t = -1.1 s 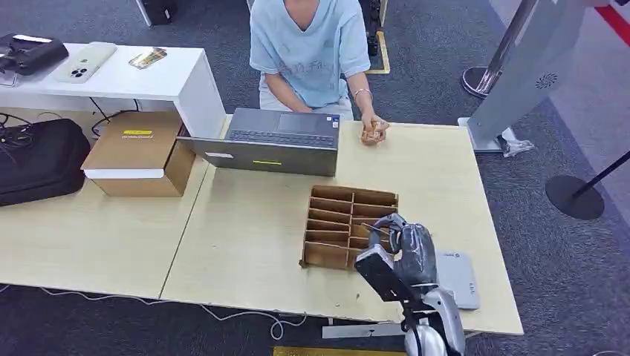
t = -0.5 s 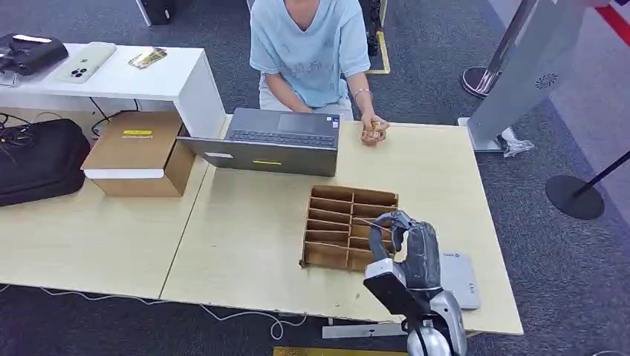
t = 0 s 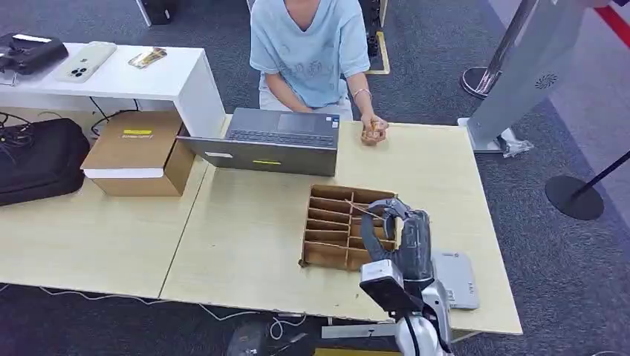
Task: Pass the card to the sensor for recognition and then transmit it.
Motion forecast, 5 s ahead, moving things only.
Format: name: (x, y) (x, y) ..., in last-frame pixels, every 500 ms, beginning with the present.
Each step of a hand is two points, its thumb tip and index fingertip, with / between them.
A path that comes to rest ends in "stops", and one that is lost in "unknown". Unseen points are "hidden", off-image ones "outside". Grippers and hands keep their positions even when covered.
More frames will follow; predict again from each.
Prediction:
thin tan card: (363, 209) (352, 196) (350, 194) (348, 194) (340, 180) (334, 165) (325, 142) (323, 102) hidden hidden hidden
robot hand: (367, 215)/(370, 208) (355, 203)/(356, 197) (353, 203)/(353, 196) (351, 203)/(351, 196) (343, 189)/(342, 183) (336, 174)/(335, 167) (330, 148)/(330, 141) (326, 106)/(326, 98) (322, 80)/(325, 70) (329, 69)/(343, 51) (342, 59)/(374, 28)
human hand on the left: (314, 113)/(314, 122) (313, 113)/(313, 122) (313, 113)/(313, 122) (313, 113)/(313, 122) (310, 113)/(310, 122) (308, 114)/(306, 122) (307, 114)/(305, 122) (307, 114)/(305, 122) (307, 114)/(305, 122) (305, 110)/(304, 117) (300, 103)/(302, 110)
human hand on the right: (369, 130)/(377, 129) (368, 130)/(377, 130) (367, 130)/(376, 129) (369, 130)/(377, 128) (373, 127)/(378, 129) (375, 124)/(382, 128) (360, 109)/(365, 115) (339, 87)/(338, 95) (332, 75)/(330, 85) (337, 78)/(336, 87) (345, 87)/(345, 94)

